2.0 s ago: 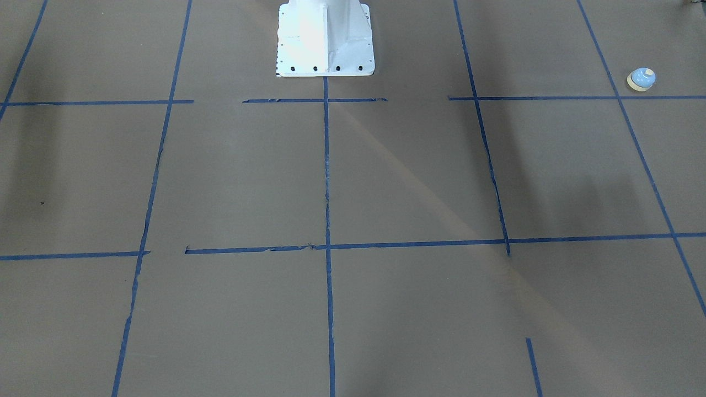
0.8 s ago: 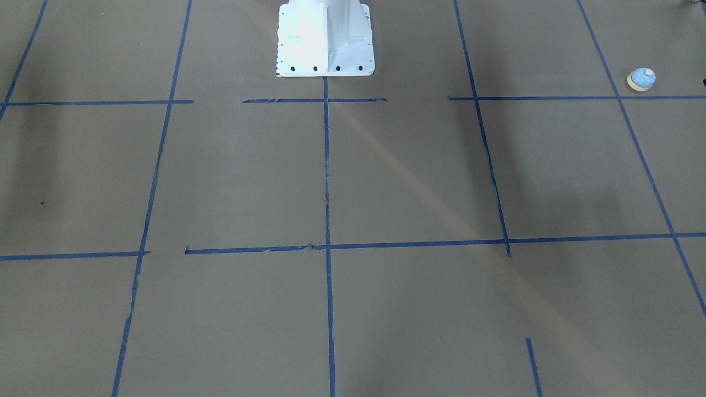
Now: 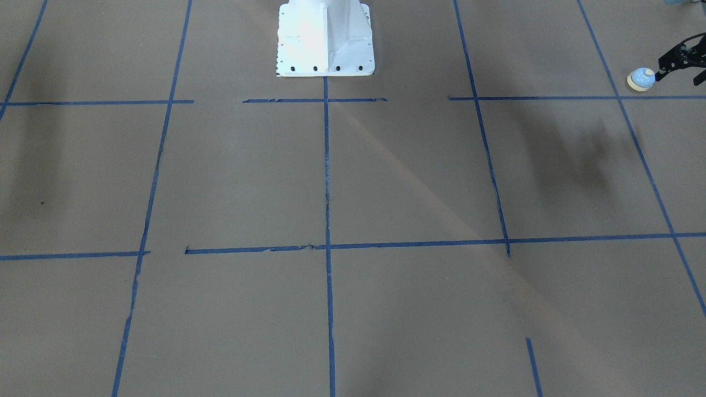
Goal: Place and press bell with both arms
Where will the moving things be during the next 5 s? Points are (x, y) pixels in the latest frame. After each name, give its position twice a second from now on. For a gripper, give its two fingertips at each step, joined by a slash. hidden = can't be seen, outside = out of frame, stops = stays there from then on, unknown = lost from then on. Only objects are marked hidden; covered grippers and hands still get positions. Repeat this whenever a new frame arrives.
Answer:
light blue bell: (641, 79) (641, 79) (641, 79) (641, 80) (640, 80) (641, 87) (642, 97) (615, 104) (537, 130) (442, 167) (404, 190)
robot's left gripper: (689, 86)/(654, 81) (662, 84)/(631, 79) (658, 82)/(627, 78) (654, 82)/(624, 78) (647, 83)/(626, 80) (644, 92)/(622, 87) (648, 105)/(624, 101) (628, 104)/(600, 102) (552, 116)/(520, 116) (437, 177)/(406, 181) (367, 225)/(339, 230)

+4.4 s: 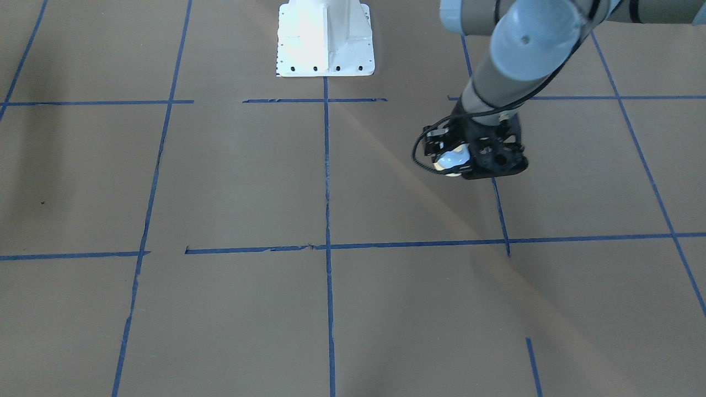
light blue bell: (451, 161) (413, 184) (375, 208) (337, 231) stops
robot's left gripper: (466, 157)/(434, 160) (378, 218)/(349, 224) (349, 228)/(322, 233) (345, 228)/(318, 233) (354, 228)/(312, 234) (434, 228)/(389, 228) (582, 226)/(535, 217) outside/(662, 189) outside outside outside
robot's right gripper: outside outside outside outside outside outside outside outside outside (128, 163)/(79, 169) (272, 190)/(228, 191)

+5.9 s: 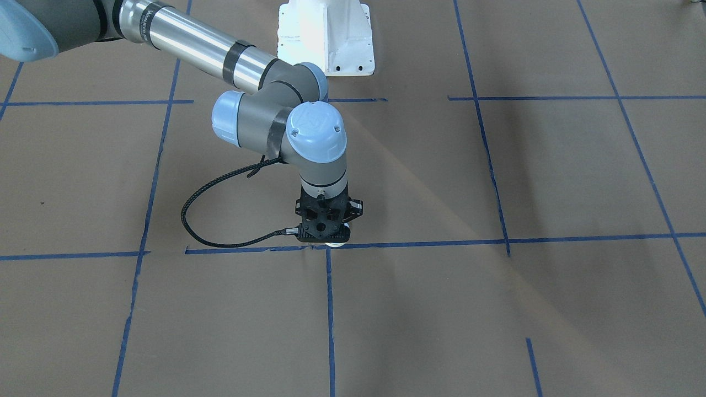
robot's right gripper: (333, 236)/(333, 236) (336, 234)/(336, 234) (334, 235)/(334, 235) (339, 240)/(339, 240) (310, 258)/(299, 256) (210, 273)/(163, 271) (58, 243)/(3, 250) outside outside outside outside

